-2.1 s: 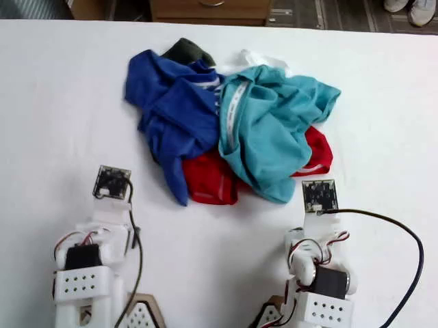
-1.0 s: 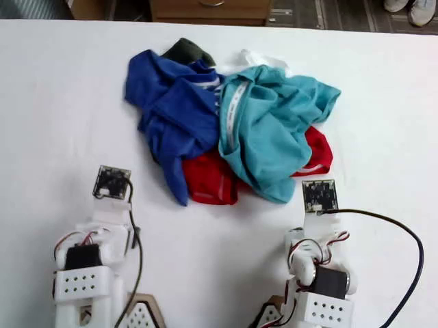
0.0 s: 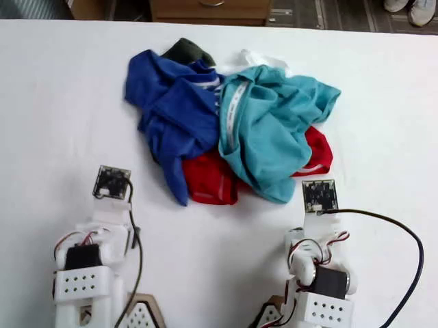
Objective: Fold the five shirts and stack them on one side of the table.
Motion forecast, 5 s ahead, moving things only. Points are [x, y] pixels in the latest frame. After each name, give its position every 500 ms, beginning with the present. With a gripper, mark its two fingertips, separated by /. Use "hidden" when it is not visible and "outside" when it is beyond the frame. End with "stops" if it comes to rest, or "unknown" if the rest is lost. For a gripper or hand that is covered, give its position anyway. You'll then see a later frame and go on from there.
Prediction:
left gripper: [115, 237]/[106, 236] [115, 237]/[106, 236] [115, 237]/[106, 236] [115, 237]/[106, 236] [115, 237]/[106, 236] [115, 237]/[106, 236] [115, 237]/[106, 236] [115, 237]/[106, 236] [119, 223]/[108, 221] [129, 186]/[114, 183] [138, 150]/[120, 146]
right gripper: [301, 238]/[310, 238] [301, 238]/[310, 238] [301, 238]/[310, 238] [301, 238]/[310, 238] [296, 238]/[305, 237] [268, 237]/[278, 235] [262, 222]/[272, 219] [286, 195]/[297, 193] [302, 187]/[313, 186] [311, 188]/[322, 187] [321, 188]/[331, 188]

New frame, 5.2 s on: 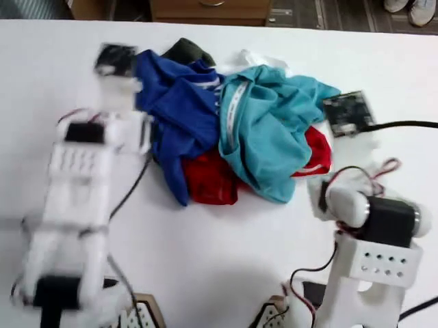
blue shirt: [177, 115] [177, 115] [172, 115] [117, 118] hidden hidden hidden [3, 250] [2, 251] [2, 251] hidden
teal shirt: [272, 125] [272, 125] [271, 127] [198, 114] [75, 137] [48, 146] [46, 150] [44, 153] [42, 155] [47, 152] [60, 147]
red shirt: [248, 164] [248, 164] [247, 165] [199, 153] [106, 174] [85, 181] stops
white shirt: [222, 102] [222, 102] [222, 102] [207, 107] [203, 108] [203, 108] [203, 108] [203, 108] [183, 102] [107, 108] [18, 134]
dark green printed shirt: [200, 111] [200, 111] [200, 111] [193, 112] stops
left gripper: [142, 135]/[122, 131] [233, 148]/[197, 128] [225, 146]/[190, 127] [122, 119]/[108, 115] outside outside outside [205, 142]/[170, 120] [160, 116]/[139, 105] [126, 96]/[116, 94] outside
right gripper: [324, 188]/[335, 188] [378, 207]/[386, 212] [387, 210]/[395, 215] [389, 210]/[397, 215] [370, 203]/[379, 208] [373, 206]/[382, 210] [383, 211]/[392, 215] [393, 216]/[401, 220] [390, 216]/[398, 221] [375, 210]/[384, 214] [346, 199]/[355, 201]

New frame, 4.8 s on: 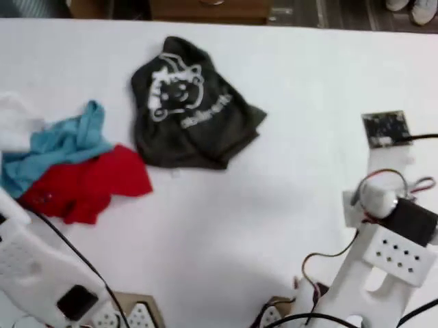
teal shirt: [55, 147] [64, 147] [62, 149] [61, 147] [59, 150] stops
red shirt: [82, 183] [82, 183] [80, 185] [66, 193] [46, 194] [45, 205] stops
white shirt: [15, 124] [20, 143] [19, 139] stops
dark green printed shirt: [191, 112] [191, 112] [191, 112] [191, 112] [191, 112] [191, 112] [191, 112] [192, 116] [193, 122] [196, 142] [199, 161]
left gripper: outside outside [112, 147]/[70, 140] [95, 179]/[55, 172] [59, 156]/[15, 155] [141, 122]/[105, 119] [153, 124]/[132, 121] [152, 123]/[138, 119] [155, 119]/[145, 115] [170, 150]/[159, 142] [185, 182]/[173, 169]
right gripper: [358, 202]/[367, 205] [334, 195]/[342, 196] [332, 190]/[341, 191] [329, 188]/[338, 189] [315, 180]/[325, 181] [314, 185]/[324, 185] [332, 194]/[341, 195] [332, 193]/[341, 194] [326, 189]/[335, 191] [339, 193]/[349, 195] [353, 196]/[362, 199]

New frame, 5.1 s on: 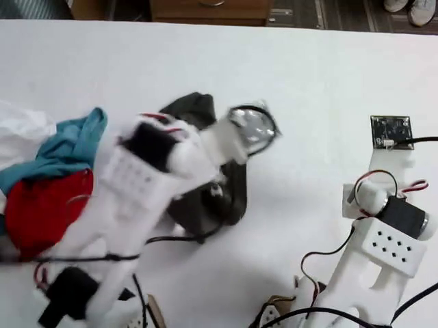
dark green printed shirt: [200, 165] [198, 173] [196, 180] [196, 180] [197, 179] [207, 171] [239, 162] [266, 167] stops
left gripper: [188, 188]/[176, 175] [121, 164]/[88, 159] [53, 140]/[0, 143] outside outside outside [57, 161]/[21, 160] [116, 161]/[63, 147] [140, 176]/[91, 153] [118, 176]/[67, 161] [114, 177]/[63, 163]
right gripper: [356, 197]/[365, 200] [302, 191]/[312, 189] [248, 184]/[259, 178] [179, 202]/[188, 185] [174, 187]/[180, 173] [222, 144]/[228, 138] [308, 127]/[315, 124] [341, 160]/[351, 156] [301, 206]/[315, 190] [291, 196]/[313, 176] [304, 177]/[316, 167]

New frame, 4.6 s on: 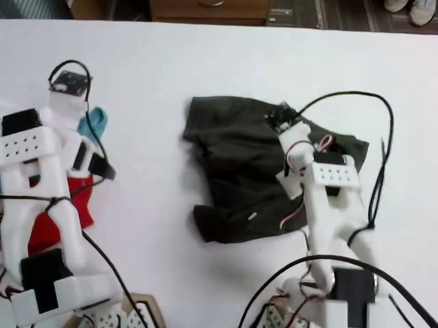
dark green printed shirt: [266, 167] [266, 167] [261, 165] [255, 164] [255, 164] [254, 163] [252, 159] [249, 157] [250, 160] stops
left gripper: [114, 176]/[63, 163] [114, 178]/[63, 163] [153, 205]/[112, 179] [193, 237]/[165, 199] [221, 255]/[203, 216] [232, 250]/[217, 219] [207, 220]/[200, 209] [189, 205]/[181, 194] [186, 204]/[176, 180] [195, 203]/[185, 165] [202, 196]/[188, 158]
right gripper: [290, 195]/[312, 174] [308, 172]/[318, 165] [309, 157]/[318, 151] [310, 146]/[318, 141] [314, 149]/[322, 143] [318, 150]/[326, 144] [318, 150]/[326, 144] [318, 149]/[326, 144] [318, 150]/[326, 144] [320, 151]/[328, 146] [324, 151]/[332, 147]

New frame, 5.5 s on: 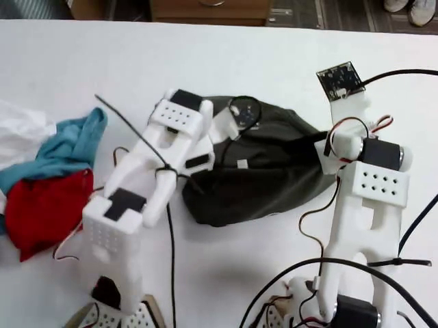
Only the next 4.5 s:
dark green printed shirt: [252, 161] [252, 161] [253, 162] [238, 156] [237, 163] [237, 169] stops
left gripper: [203, 193]/[188, 157] [192, 172]/[188, 161] [192, 154]/[188, 146] [142, 180]/[137, 172] [133, 185]/[128, 178] [126, 189]/[120, 182] stops
right gripper: [324, 151]/[332, 147] [324, 151]/[332, 147] [283, 159]/[327, 152] [252, 180]/[294, 167] [250, 190]/[284, 174] [245, 200]/[272, 180] [239, 209]/[257, 181] [263, 210]/[267, 178] [245, 198]/[254, 167] [230, 194]/[237, 174]

